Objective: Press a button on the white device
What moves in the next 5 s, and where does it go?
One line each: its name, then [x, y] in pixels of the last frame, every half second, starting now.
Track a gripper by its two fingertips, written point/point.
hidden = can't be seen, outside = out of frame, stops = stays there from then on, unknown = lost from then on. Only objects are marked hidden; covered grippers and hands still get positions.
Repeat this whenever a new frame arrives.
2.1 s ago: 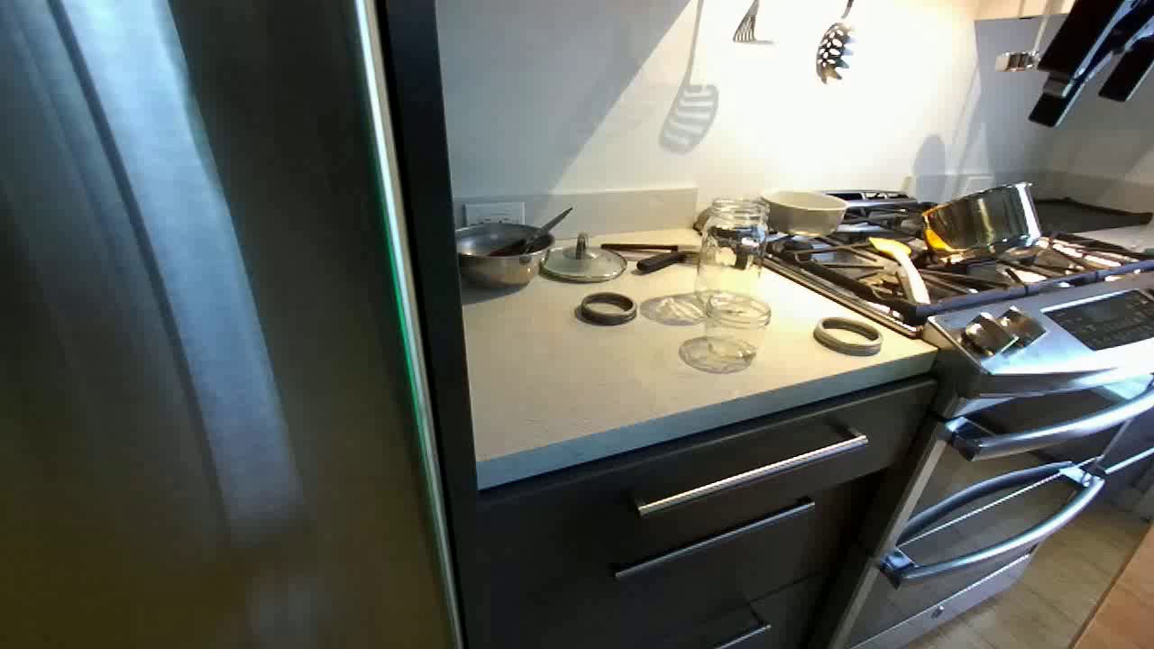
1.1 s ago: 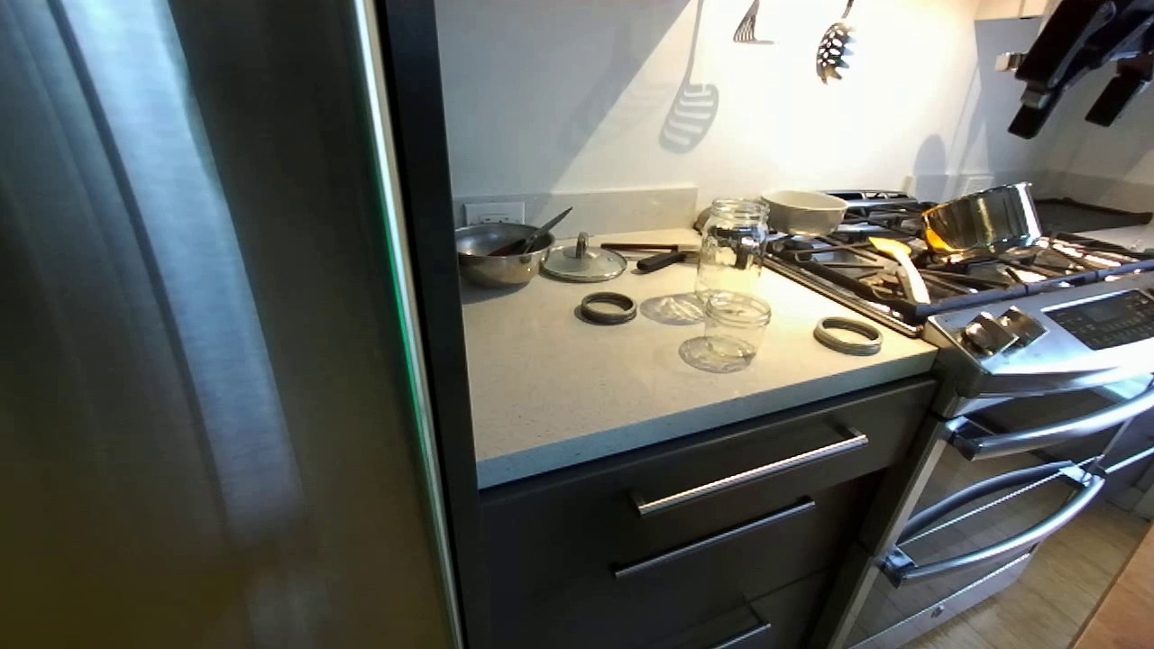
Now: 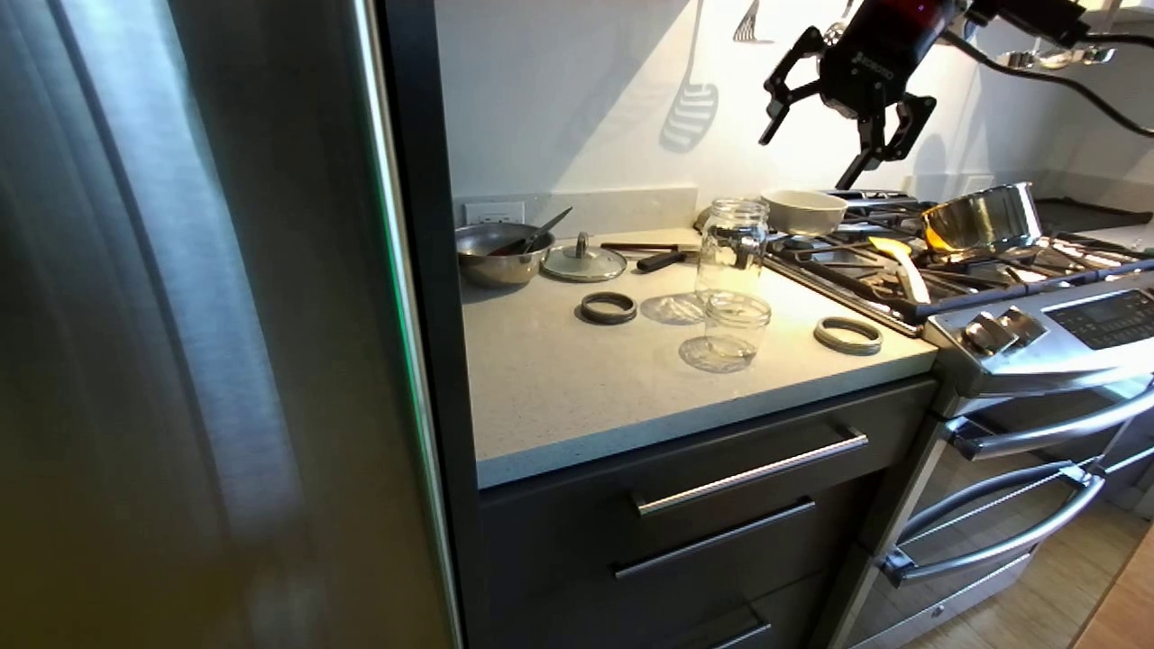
gripper: [840, 190]/[768, 149] [832, 194]/[761, 153] [792, 199]/[725, 150] [726, 197]/[666, 147] [661, 180]/[617, 136] [617, 175]/[582, 140] [585, 177]/[554, 147] [562, 178]/[531, 150] [539, 164]/[518, 146] [517, 168]/[514, 165] [505, 170]/[505, 169]

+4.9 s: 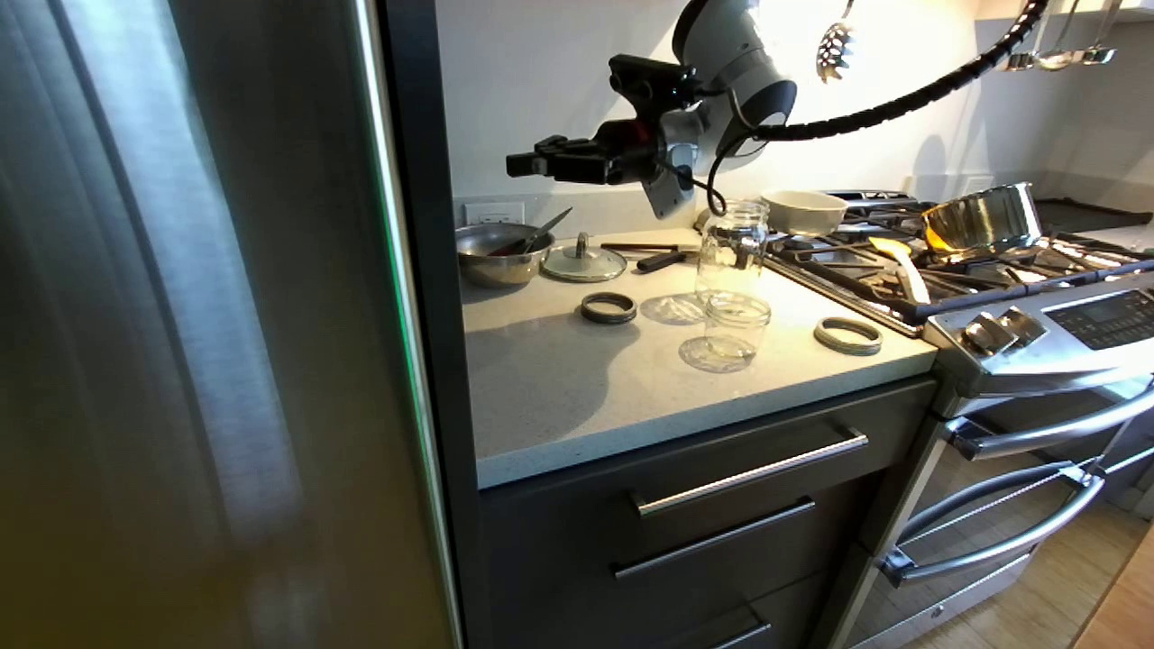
gripper: [509, 170]/[508, 170] [493, 165]/[493, 164] [477, 165]/[477, 165] [468, 165]/[468, 165] [456, 172]/[456, 171] [447, 172]/[447, 171] stops

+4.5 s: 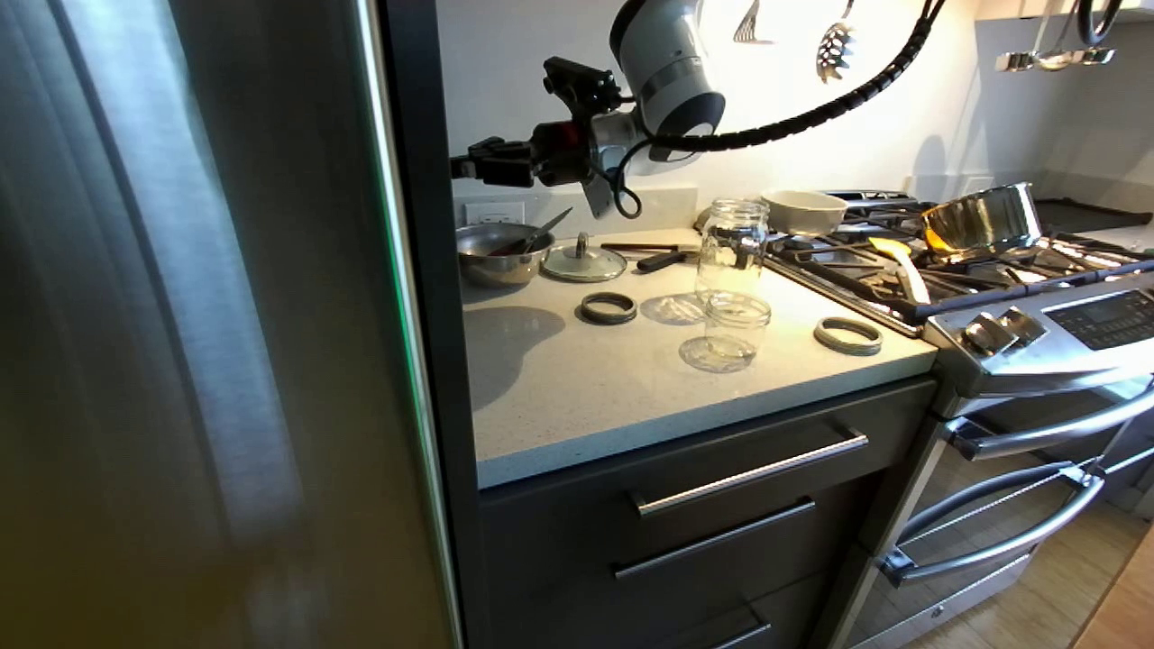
gripper: [438, 173]/[438, 173] [445, 172]/[445, 172] [445, 172]/[445, 172] [454, 182]/[445, 172] [499, 203]/[472, 181] [530, 191]/[499, 169] [569, 173]/[536, 150] [613, 166]/[578, 133] [660, 161]/[616, 120] [740, 147]/[672, 108] [814, 103]/[733, 73]

